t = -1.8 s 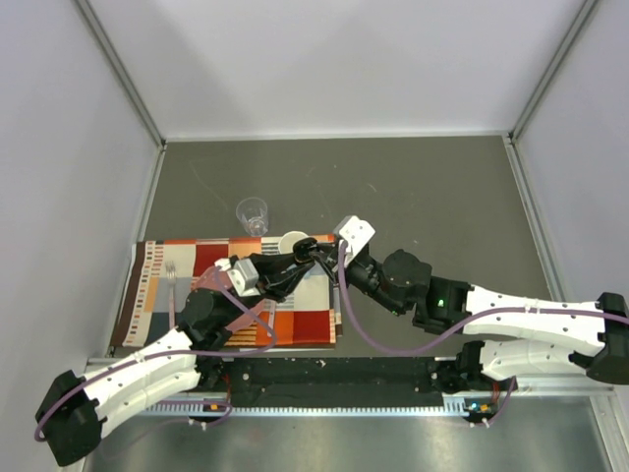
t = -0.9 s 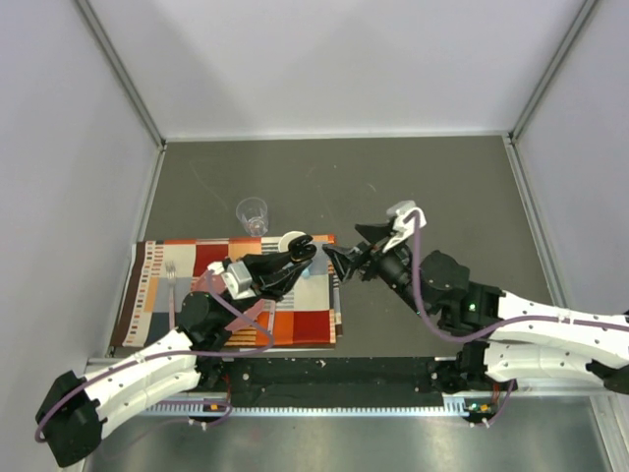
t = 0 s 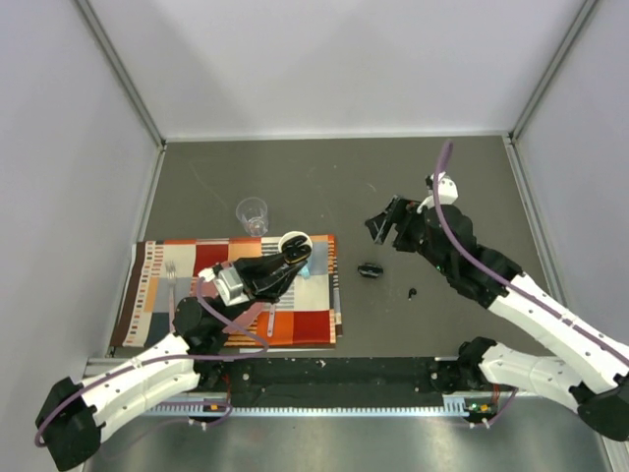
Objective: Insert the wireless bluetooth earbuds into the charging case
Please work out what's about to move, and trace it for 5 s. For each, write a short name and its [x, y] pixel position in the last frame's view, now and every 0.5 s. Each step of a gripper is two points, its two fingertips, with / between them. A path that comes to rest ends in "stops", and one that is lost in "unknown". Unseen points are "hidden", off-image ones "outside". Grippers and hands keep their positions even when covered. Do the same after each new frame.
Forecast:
black earbud charging case: [296, 250] [296, 250] [282, 247] stops
black wireless earbud: [302, 251] [302, 251] [289, 248] stops
robot's left gripper: [299, 250]/[305, 259] [299, 250]/[305, 259] [286, 248]/[293, 257] stops
robot's right gripper: [368, 221]/[396, 225] [383, 230]/[413, 242] [385, 245]/[414, 258] [405, 266]/[427, 279] [409, 278]/[423, 287] [409, 281]/[423, 291] [409, 285]/[421, 293] stops

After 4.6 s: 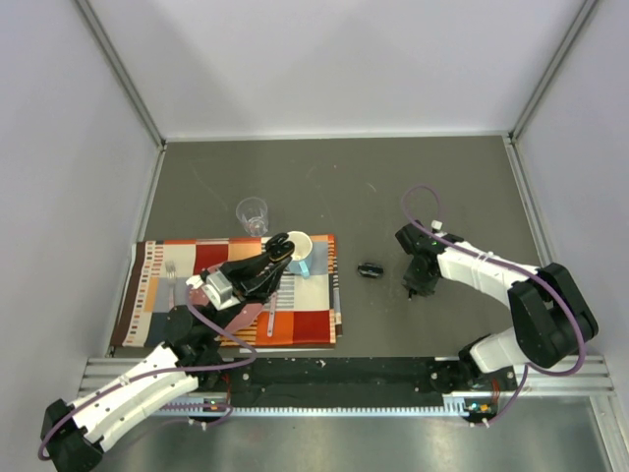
black earbud charging case: [280, 247] [280, 247] [281, 247] [286, 247] [290, 246] [293, 246] [295, 245] [294, 245] [291, 244] [287, 243] [282, 242]
black wireless earbud: [412, 293] [412, 293] [410, 292] [405, 271] [398, 242] [371, 221] [322, 235] [298, 238] [289, 240] [283, 241] [278, 243]
black wireless earbud: [287, 247] [287, 247] [288, 247] [293, 247] [296, 247] [299, 247] [301, 247] hidden hidden hidden hidden
robot's left gripper: [283, 248]/[290, 255] [283, 247]/[290, 255] [284, 248]/[291, 256] [288, 248]/[295, 256] [293, 248]/[300, 256] [298, 248]/[305, 256] [298, 248]/[305, 255] [297, 246]/[303, 254] [295, 244]/[302, 252] [291, 242]/[298, 249] [287, 242]/[294, 249]
robot's right gripper: [411, 288]/[418, 291] [412, 288]/[417, 291] [412, 288]/[416, 290] [410, 274]/[414, 275] [404, 235]/[407, 236] [373, 204]/[377, 204] [320, 232]/[323, 230] [300, 234]/[304, 231] [292, 233]/[296, 231] [286, 235]/[290, 232] [282, 236]/[285, 234]

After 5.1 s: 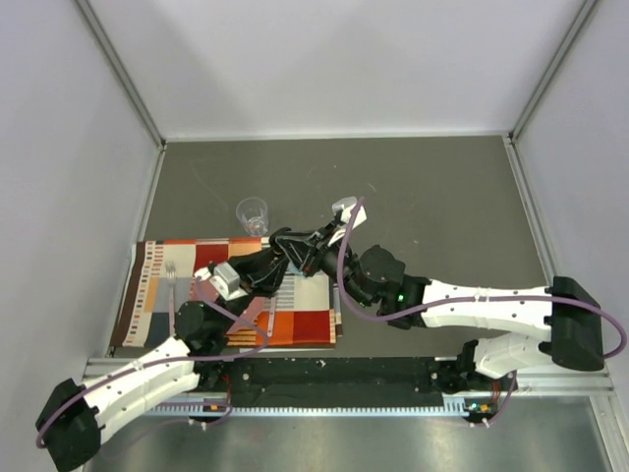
black earbud charging case: [281, 242] [278, 243] [279, 243] [280, 244] [282, 244] [293, 246] [303, 249] [307, 251] [306, 248] [321, 257] [323, 260]
black wireless earbud: [277, 243] [274, 246] [275, 248] [276, 250] [279, 249] [289, 250] [299, 253] [303, 255] [302, 253] [318, 261] hidden
black wireless earbud: hidden hidden hidden hidden [289, 245] [299, 247] [309, 250] [312, 252] [312, 250] [327, 259] hidden
robot's left gripper: [286, 242]/[293, 249] [283, 243]/[290, 250] [281, 245]/[289, 251] [283, 246]/[290, 252] [286, 246]/[293, 253] [296, 248]/[303, 256] [306, 251]/[312, 260] [309, 250]/[314, 259] [307, 250]/[313, 259] [322, 258]/[326, 268] [324, 260]/[328, 270]
robot's right gripper: [280, 236]/[283, 234] [276, 241]/[279, 238] [276, 244]/[280, 242] [274, 249]/[286, 240] [282, 248]/[304, 233] [310, 225]/[338, 221] [309, 237]/[335, 233] [313, 236]/[339, 233] [325, 227]/[351, 224] [322, 230]/[347, 227] [313, 237]/[339, 231]

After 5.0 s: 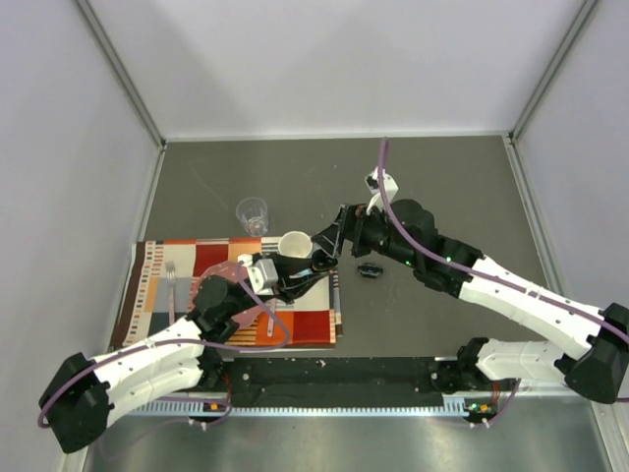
black earbud charging case: [323, 260] [322, 260] [328, 256] [354, 259] [372, 291] [384, 298] [382, 300] [381, 299] [380, 298] stops
robot's left gripper: [324, 260]/[328, 270] [323, 258]/[327, 267] [320, 254]/[325, 263] [353, 256]/[356, 264] [373, 296]/[377, 301] [382, 300]/[387, 304] [381, 302]/[386, 305] [379, 302]/[385, 304] [377, 300]/[385, 303] [371, 295]/[381, 300] [364, 289]/[375, 294]
robot's right gripper: [313, 237]/[339, 231] [314, 238]/[340, 230] [320, 236]/[348, 229] [396, 218]/[425, 231] [424, 219]/[453, 237] [430, 219]/[459, 238] [431, 220]/[460, 239] [432, 221]/[460, 240] [422, 225]/[453, 242] stops

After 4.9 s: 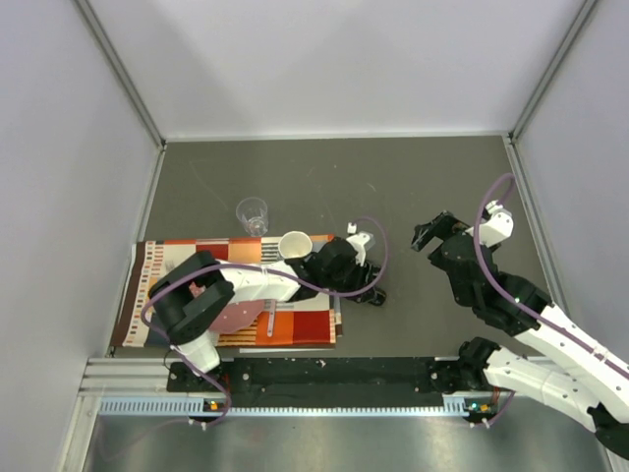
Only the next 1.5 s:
robot's left gripper: [365, 291]/[375, 295] [347, 262]/[364, 273] [283, 232]/[318, 242] [236, 232]/[270, 232]
robot's right gripper: [420, 226]/[451, 242] [430, 222]/[462, 241] [430, 230]/[462, 247] [446, 233]/[479, 250]

